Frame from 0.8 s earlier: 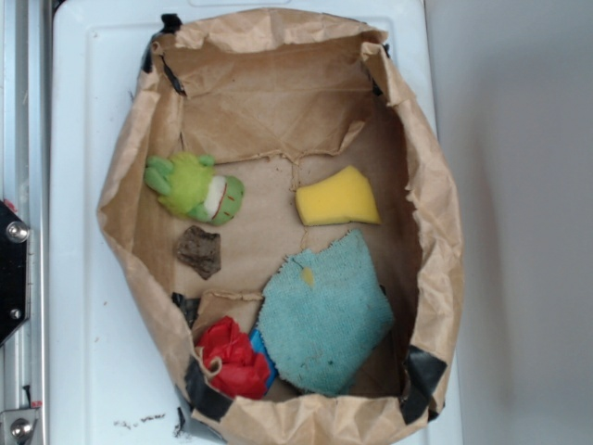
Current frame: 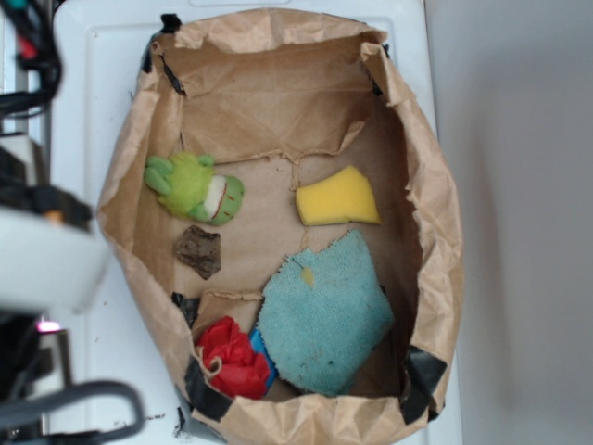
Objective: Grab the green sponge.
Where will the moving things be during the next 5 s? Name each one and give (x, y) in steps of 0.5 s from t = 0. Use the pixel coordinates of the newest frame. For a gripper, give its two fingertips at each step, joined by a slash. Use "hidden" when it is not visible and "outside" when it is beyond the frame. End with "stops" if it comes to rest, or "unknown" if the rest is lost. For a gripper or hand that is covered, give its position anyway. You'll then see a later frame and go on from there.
black robot gripper: outside outside (284, 276)/(276, 156) (297, 271)/(289, 156) (321, 261)/(309, 158) (331, 260)/(317, 158) (332, 260)/(318, 158) (327, 261)/(317, 163) (330, 255)/(321, 163) (344, 241)/(330, 156) (346, 238)/(332, 157)

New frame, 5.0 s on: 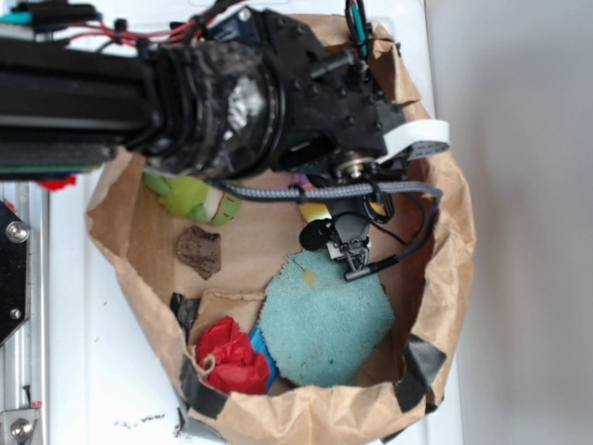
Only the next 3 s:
yellow-green sponge: (338, 198) (337, 195) (307, 203) (282, 208) (268, 211) hidden hidden
black robot gripper: (346, 238)/(332, 157) (342, 214)/(335, 175) (310, 220)/(305, 187) (284, 227)/(280, 191) (271, 236)/(268, 196) (278, 249)/(274, 205) (285, 262)/(281, 214)

